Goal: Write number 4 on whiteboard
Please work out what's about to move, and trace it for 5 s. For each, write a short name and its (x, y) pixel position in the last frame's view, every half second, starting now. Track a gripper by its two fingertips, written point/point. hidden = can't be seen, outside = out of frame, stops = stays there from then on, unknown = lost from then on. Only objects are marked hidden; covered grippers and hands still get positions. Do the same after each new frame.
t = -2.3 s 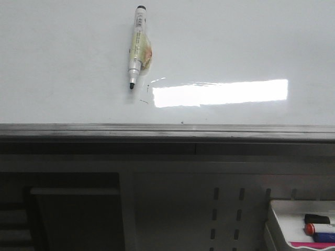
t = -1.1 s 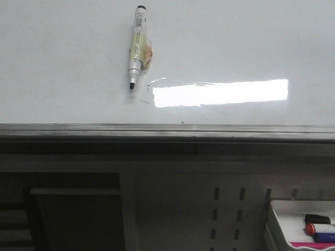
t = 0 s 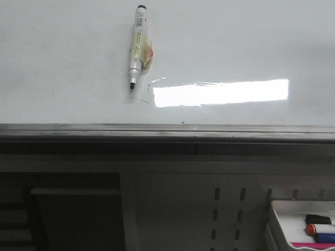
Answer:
white marker with taped magnet: (138, 48) (138, 48) (137, 48) (157, 48) (176, 58) (178, 65) (185, 54) (189, 49) (215, 23) (208, 6) (202, 11)
robot's left gripper: outside (110, 60)/(134, 56) (128, 74)/(139, 73) (135, 97)/(139, 100) (138, 103)/(136, 111) (137, 107)/(135, 116) (152, 93)/(149, 102) (154, 54)/(151, 83) outside stops
robot's right gripper: outside outside outside outside (230, 16)/(249, 8) (183, 76)/(208, 59) (190, 77)/(199, 70) (188, 71)/(196, 65) (219, 33)/(227, 31) (203, 2)/(211, 2) (199, 18)/(207, 18)

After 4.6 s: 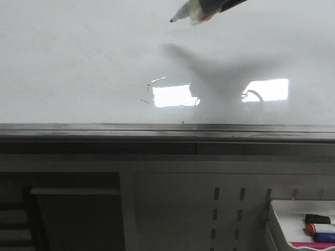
white marker with taped magnet: (204, 4) (193, 19) (174, 49) (241, 49) (283, 29) (216, 7) (208, 29) (202, 78) (182, 36) (156, 54) (143, 73)
robot's left gripper: outside outside outside outside outside outside outside outside outside (114, 74)/(110, 93) (124, 94)/(122, 101)
robot's right gripper: (201, 6)/(209, 6) (198, 20)/(206, 19) (156, 62)/(164, 61) (233, 57)/(240, 57) (273, 23)/(281, 22) (214, 10)/(222, 9) (209, 45)/(216, 44) (195, 77)/(203, 75) (184, 58)/(188, 50) (137, 89)/(143, 77) (143, 101)/(148, 88)

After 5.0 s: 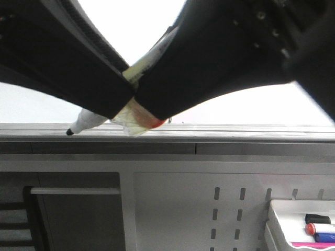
white marker with taped magnet: (143, 73) (142, 74) (147, 74) (117, 19) (83, 32) (88, 42) (85, 44) (82, 44) stops
robot's left gripper: (124, 94)/(122, 101) (120, 96)/(118, 104) (122, 94)/(121, 100) (110, 28)/(115, 27) (82, 41)/(88, 40) (87, 57)/(93, 56) (83, 68)/(98, 65) (73, 57)/(107, 49) outside outside outside
robot's right gripper: (143, 101)/(148, 88) (143, 102)/(148, 88) (121, 20)/outside outside outside outside outside outside outside stops

